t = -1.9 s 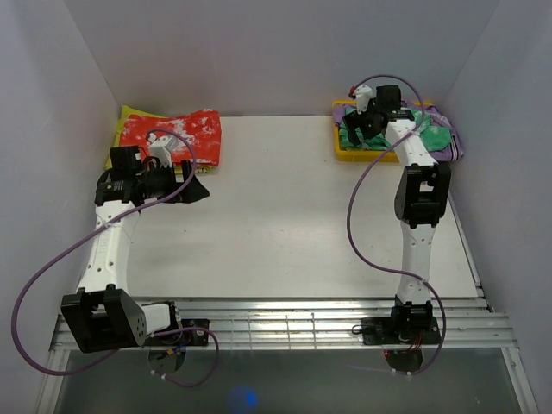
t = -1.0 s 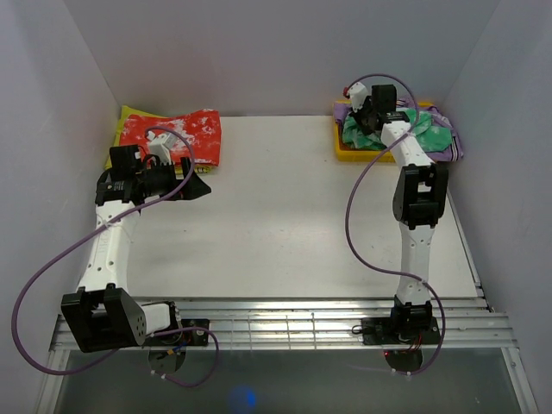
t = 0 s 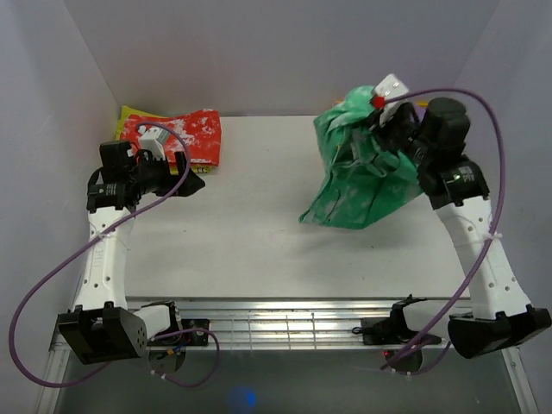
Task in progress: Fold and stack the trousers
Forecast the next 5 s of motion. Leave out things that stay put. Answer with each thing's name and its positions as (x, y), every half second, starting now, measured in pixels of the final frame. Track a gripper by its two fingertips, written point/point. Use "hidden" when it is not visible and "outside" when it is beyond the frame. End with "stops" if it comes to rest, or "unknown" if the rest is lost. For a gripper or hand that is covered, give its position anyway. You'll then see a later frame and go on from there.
green tie-dye trousers: (367, 164) (296, 235) (294, 238) (293, 239) (296, 228) (331, 219) (353, 215) (363, 207) (344, 199) (308, 178) (294, 194)
robot's left gripper: (181, 181)/(204, 182) (193, 192)/(213, 200) (218, 211)/(232, 223) (165, 186)/(180, 187) (154, 188)/(169, 187) (239, 203)/(251, 219) (305, 251)/(309, 279) (302, 262)/(303, 264) (231, 201)/(231, 201) (182, 198)/(182, 198) (193, 139)/(193, 139)
robot's right gripper: (364, 117)/(366, 115) (304, 188)/(320, 172) (313, 207)/(326, 189) (236, 248)/(238, 222) (237, 226)/(237, 225) (377, 155)/(377, 155) (419, 176)/(419, 176) (436, 170)/(437, 169) (453, 178)/(454, 177) (457, 209)/(457, 209) (444, 172)/(445, 172)

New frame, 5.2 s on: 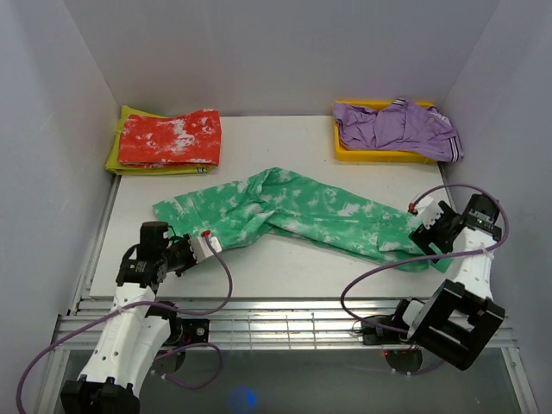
green tie-dye trousers: (298, 216) (298, 215) (296, 211) (296, 210) (296, 209) (301, 208) (309, 212) (295, 226) (289, 235) stops
robot's left gripper: (197, 252)/(197, 252) (195, 251)/(195, 251) (198, 240)/(198, 240) (200, 236)/(200, 236) (200, 236)/(200, 236) (198, 224)/(198, 224) (166, 199)/(166, 199) (165, 241)/(165, 241) (153, 214)/(169, 237) (154, 199)/(171, 208) (153, 194)/(170, 197)
robot's right gripper: (424, 249)/(442, 229) (404, 232)/(414, 215) (396, 231)/(404, 225) (396, 198)/(409, 193) (383, 216)/(394, 213) (411, 194)/(411, 194) (508, 208)/(508, 208) (482, 259)/(482, 258) (483, 252)/(505, 229) (423, 223)/(437, 201) (408, 231)/(412, 223)

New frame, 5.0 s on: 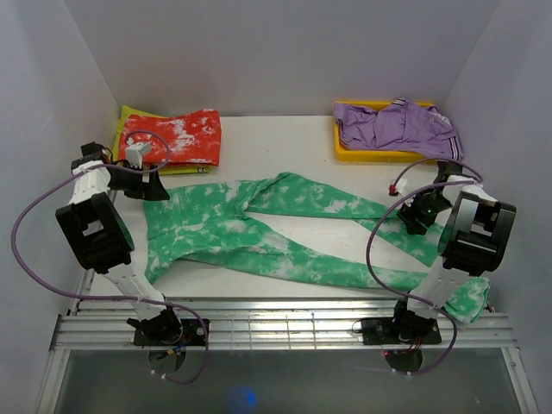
green tie-dye trousers: (289, 235) (288, 234) (285, 233) (287, 235) (285, 249) (285, 254) (284, 253) (283, 250) (282, 248) stops
robot's left gripper: (152, 193)/(169, 197) (235, 171)/(246, 185) (273, 175)/(285, 186) (275, 182)/(275, 182) (261, 255)/(261, 255) (257, 255)/(257, 255) (257, 255)/(257, 255) (263, 210)/(263, 210) (253, 207)/(262, 222) (259, 229)/(263, 251) (258, 225)/(265, 246)
robot's right gripper: (409, 232)/(415, 218) (417, 203)/(417, 203) (413, 209)/(413, 209) (417, 242)/(423, 216) (442, 209)/(453, 183) (407, 222)/(414, 199) (395, 216)/(398, 200) (418, 169)/(418, 169) (445, 216)/(450, 208) (437, 188)/(451, 167) (417, 170)/(431, 161)

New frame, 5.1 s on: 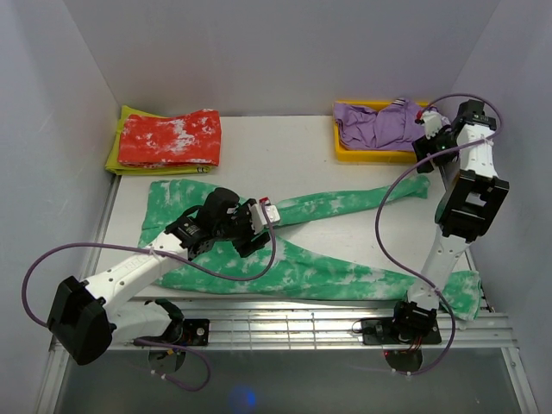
green tie-dye trousers: (280, 245) (280, 245) (281, 248) (282, 250) (283, 248) (284, 246) (284, 245) (293, 249) (290, 248) (287, 241) (283, 235)
robot's left gripper: (257, 225)/(265, 246) (252, 219)/(262, 238) (235, 207)/(248, 222) (243, 204)/(256, 219) (255, 211)/(261, 220) (260, 195)/(260, 195) (266, 206)/(266, 206) (270, 239)/(276, 258) (209, 198)/(229, 210) (161, 221)/(181, 220) (150, 216)/(171, 215)
robot's right gripper: (417, 172)/(431, 163) (411, 185)/(414, 184) (431, 198)/(431, 198) (444, 246)/(444, 246) (456, 225)/(456, 225) (442, 164)/(442, 164) (453, 212)/(469, 187) (460, 190)/(472, 176) (412, 243)/(418, 237) (410, 218)/(416, 213) (389, 195)/(402, 181)

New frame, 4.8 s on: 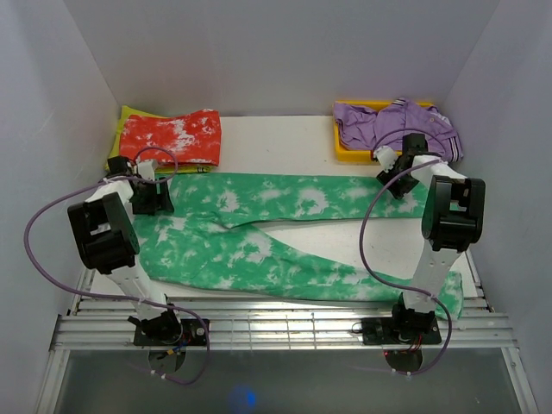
robot's left gripper: (153, 213)/(172, 210) (146, 210)/(168, 213) (156, 223)/(177, 229) (155, 230)/(175, 235) (154, 237)/(163, 236) (138, 236)/(158, 235) (137, 243)/(156, 249) (149, 217)/(167, 223) (155, 213)/(173, 216) (155, 225)/(173, 229) (156, 216)/(177, 220)
robot's right gripper: (396, 198)/(406, 188) (406, 207)/(417, 187) (440, 270)/(442, 250) (446, 277)/(446, 277) (462, 207)/(462, 207) (450, 288)/(461, 260) (448, 244)/(454, 223) (407, 191)/(417, 181) (395, 204)/(402, 199) (414, 221)/(418, 217) (393, 192)/(401, 189)

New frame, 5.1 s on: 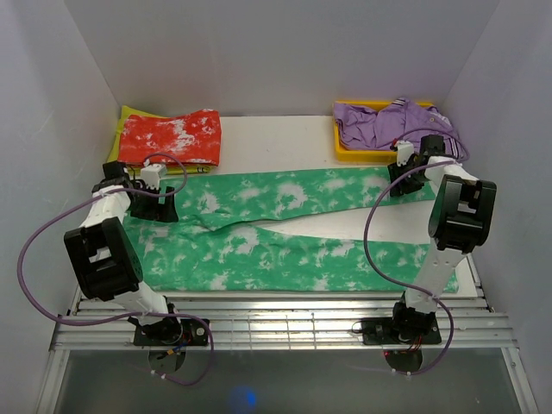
robot's left gripper: (155, 215)/(177, 219) (155, 216)/(177, 220) (151, 221)/(173, 224) (144, 238)/(166, 240) (146, 234)/(167, 234) (134, 189)/(155, 191) (153, 201)/(168, 201) (151, 202)/(168, 204) (148, 193)/(166, 197) (124, 181)/(143, 185) (132, 177)/(143, 191)
robot's right gripper: (392, 194)/(400, 192) (399, 215)/(406, 212) (418, 227)/(426, 223) (408, 279)/(414, 275) (409, 264)/(416, 261) (398, 191)/(409, 183) (389, 207)/(394, 202) (399, 204)/(414, 188) (416, 192)/(426, 179) (419, 193)/(420, 191) (419, 193)/(419, 193)

